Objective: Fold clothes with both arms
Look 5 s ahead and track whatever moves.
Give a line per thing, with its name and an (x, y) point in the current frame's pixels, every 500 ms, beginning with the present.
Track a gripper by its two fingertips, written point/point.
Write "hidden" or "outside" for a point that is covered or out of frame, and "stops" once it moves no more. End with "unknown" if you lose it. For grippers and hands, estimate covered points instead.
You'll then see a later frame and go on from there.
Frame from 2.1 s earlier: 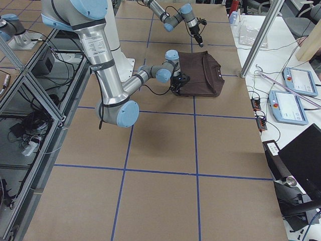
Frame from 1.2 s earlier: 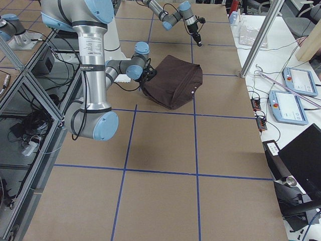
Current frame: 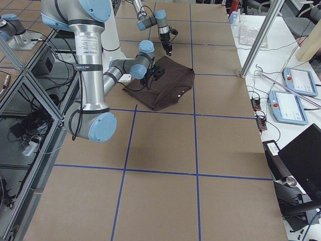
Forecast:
dark brown shirt: (160, 83) (160, 83) (160, 83) (160, 83) (161, 83) (161, 82) (169, 80) (179, 76) (185, 74) stops
robot's left gripper: (168, 55)/(170, 56) (165, 55)/(167, 57) (160, 57)/(163, 59) (160, 58)/(162, 60) (161, 59)/(162, 60) (169, 55)/(169, 55) (188, 51)/(188, 51) (208, 56)/(208, 56) (203, 53)/(205, 54) (195, 48)/(196, 49) (194, 48)/(196, 48)
robot's right gripper: (154, 78)/(146, 86) (161, 78)/(153, 86) (162, 79)/(153, 87) (162, 79)/(153, 88) (161, 80)/(153, 88) (162, 80)/(153, 88) (163, 78)/(155, 87) (165, 73)/(158, 82) (166, 72)/(160, 81) (164, 74)/(160, 82) (163, 81)/(161, 88)

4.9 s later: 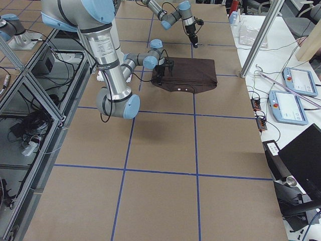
robot's left gripper: (194, 48)/(196, 48) (194, 47)/(196, 48) (194, 47)/(196, 47) (194, 46)/(195, 47) (194, 46)/(195, 47) (194, 46)/(195, 47) (194, 46)/(195, 46) (192, 45)/(194, 46) (173, 51)/(175, 52) (155, 58)/(157, 59) (151, 59)/(153, 60)
robot's right gripper: (163, 80)/(161, 87) (161, 79)/(158, 87) (160, 74)/(154, 81) (158, 77)/(153, 81) (157, 78)/(151, 83) (156, 79)/(150, 84) (154, 81)/(153, 82) stops

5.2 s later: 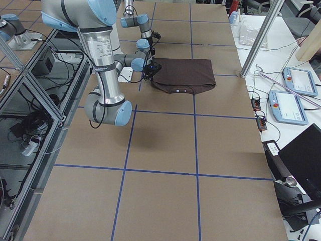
robot's left gripper: (150, 59)/(152, 60) (150, 59)/(152, 60) (151, 60)/(151, 60) (151, 56)/(151, 56) (146, 50)/(146, 50) (155, 45)/(155, 45) (169, 46)/(169, 46) (186, 47)/(186, 47) (201, 50)/(203, 53) (200, 41)/(202, 45) (199, 24)/(197, 28)
robot's right gripper: (152, 81)/(152, 81) (152, 80)/(152, 80) (152, 80)/(152, 81) (151, 79)/(151, 80) (145, 72)/(145, 72) (157, 68)/(157, 68) (173, 68)/(173, 68) (187, 71)/(186, 72) (207, 76)/(202, 81) (214, 79)/(208, 88) (218, 104)/(215, 116)

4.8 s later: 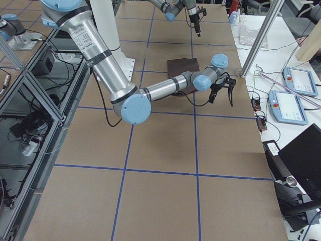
robot's left gripper: (199, 33)/(199, 37) (196, 12)/(194, 16) outside outside outside outside outside stops
robot's right gripper: (216, 92)/(212, 102) (218, 120)/(217, 134) (198, 142)/(199, 159) (186, 139)/(187, 155) (182, 138)/(184, 154) (185, 137)/(188, 152) (185, 137)/(187, 152) (186, 136)/(188, 152) (185, 137)/(187, 153) (183, 141)/(184, 157) (183, 143)/(183, 159)

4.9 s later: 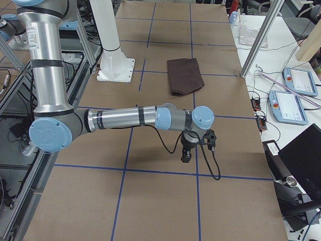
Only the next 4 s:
robot's right gripper: (183, 143)/(183, 159) (183, 144)/(183, 160) (184, 143)/(184, 160) (184, 142)/(184, 159) (185, 139)/(185, 156) (186, 138)/(187, 155) stops

